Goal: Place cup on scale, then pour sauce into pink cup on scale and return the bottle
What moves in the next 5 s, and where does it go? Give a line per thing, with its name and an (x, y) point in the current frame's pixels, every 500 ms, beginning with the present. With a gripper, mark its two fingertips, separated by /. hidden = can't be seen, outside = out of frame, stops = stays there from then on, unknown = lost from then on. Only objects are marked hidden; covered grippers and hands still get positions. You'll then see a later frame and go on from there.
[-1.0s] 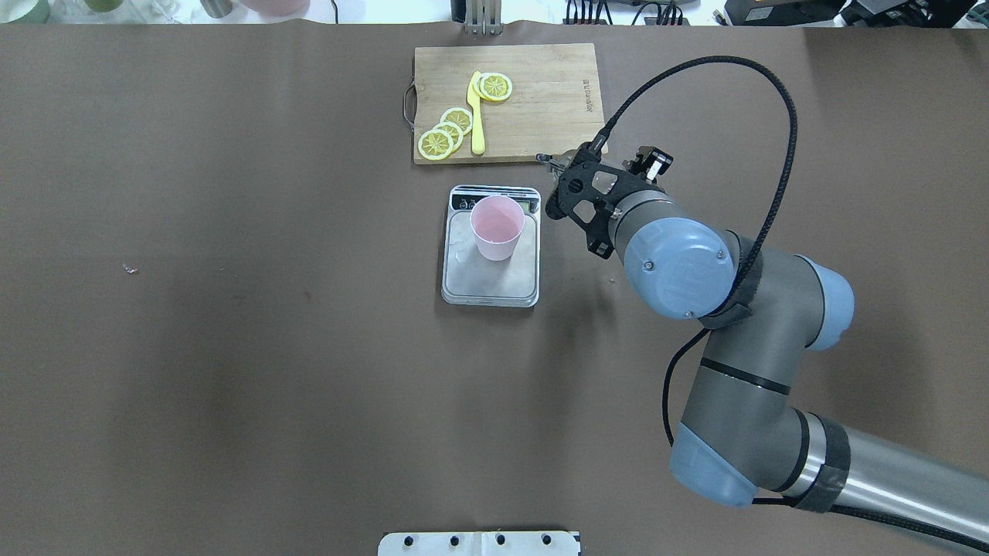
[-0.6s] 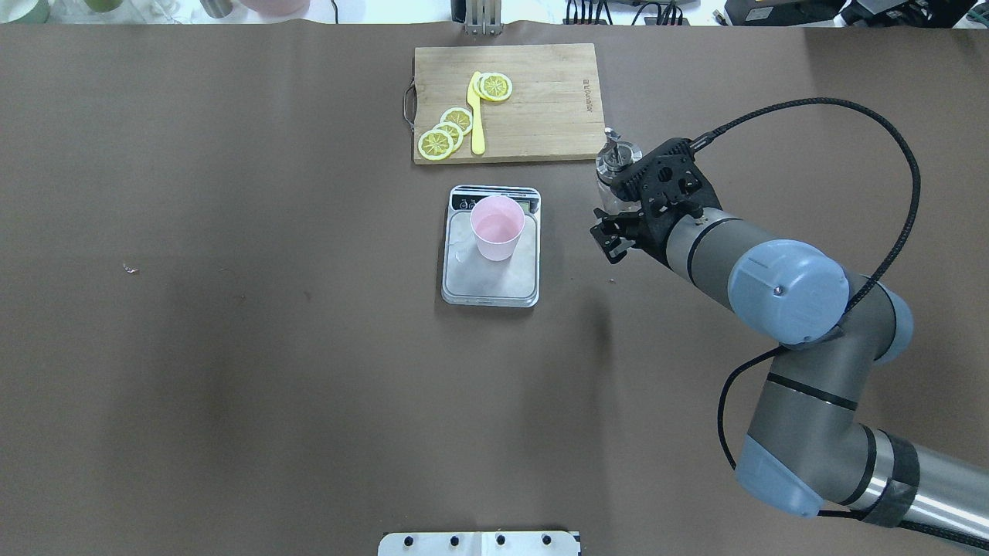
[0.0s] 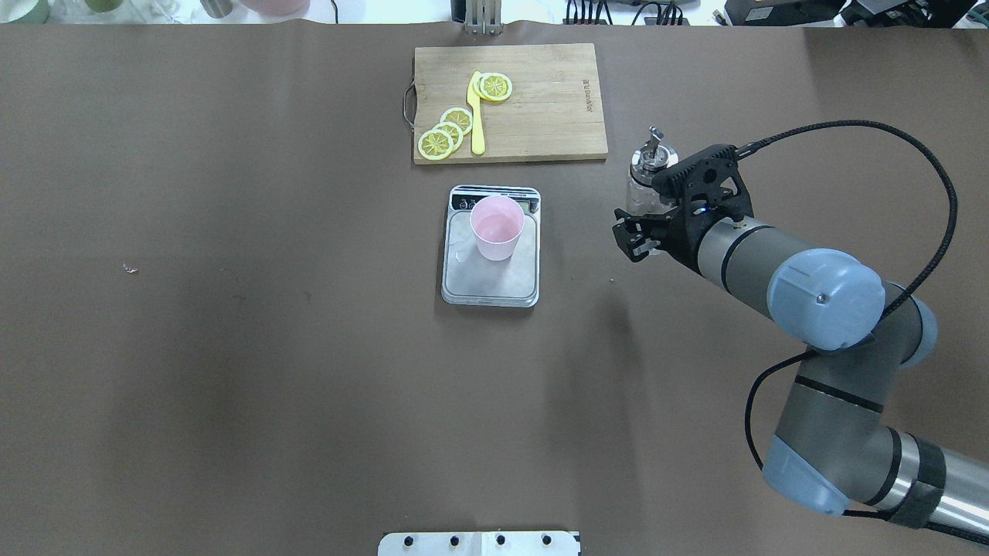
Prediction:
clear glass sauce bottle with metal spout: (647, 195) (693, 222) (697, 235) (696, 241) (695, 243) (694, 247) (696, 248) (709, 255) stops
robot's right gripper: (637, 218)/(677, 203) (663, 235)/(699, 220) (670, 243)/(706, 229) (668, 245)/(702, 231) (670, 247)/(704, 231) (669, 247)/(706, 230) (667, 251)/(716, 227) (687, 258)/(736, 234) (687, 264)/(736, 241) (685, 274)/(734, 250) (713, 288)/(763, 263)

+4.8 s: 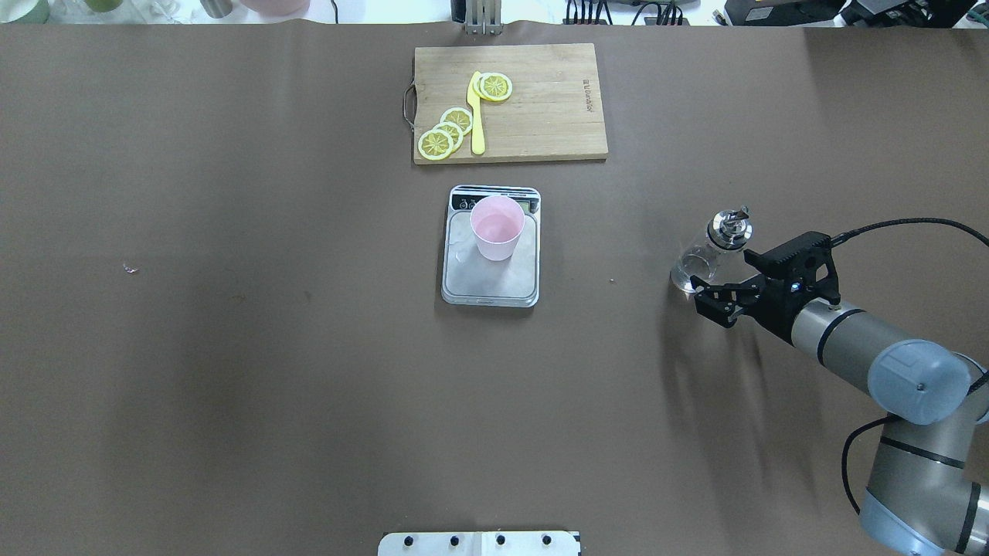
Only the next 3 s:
robot's right gripper: (693, 279)/(743, 255) (744, 300)/(794, 275) (790, 282)/(846, 259) (817, 242)/(876, 224) (859, 205)/(916, 192) (936, 184)/outside outside

